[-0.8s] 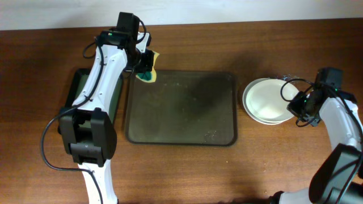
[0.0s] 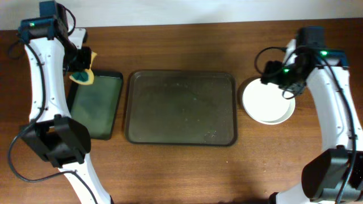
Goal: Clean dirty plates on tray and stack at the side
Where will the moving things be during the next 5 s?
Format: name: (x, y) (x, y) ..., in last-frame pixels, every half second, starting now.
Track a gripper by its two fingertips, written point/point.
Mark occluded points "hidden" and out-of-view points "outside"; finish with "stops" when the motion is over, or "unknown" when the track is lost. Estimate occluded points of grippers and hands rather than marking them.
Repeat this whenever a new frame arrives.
green and yellow sponge: (83, 69) (97, 93) stops
robot's left gripper: (84, 70)/(84, 70) (97, 93)/(97, 93) (73, 75)/(100, 76) (58, 48)/(91, 49) (58, 48)/(91, 49) (59, 48)/(92, 49) (59, 48)/(92, 49) (59, 48)/(92, 49) (59, 48)/(92, 49) (60, 49)/(92, 49) (64, 68)/(106, 75)
robot's right gripper: (259, 80)/(280, 86) (238, 84)/(259, 87) (237, 83)/(264, 87) (265, 95)/(301, 98) (276, 99)/(315, 100) (266, 113)/(303, 108) (254, 122)/(286, 117) (250, 125)/(280, 121) stops

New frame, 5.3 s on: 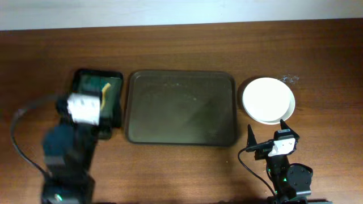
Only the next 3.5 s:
robot's left gripper: (76, 84)/(115, 89) (90, 122)/(124, 127) (96, 126)/(127, 132) stops

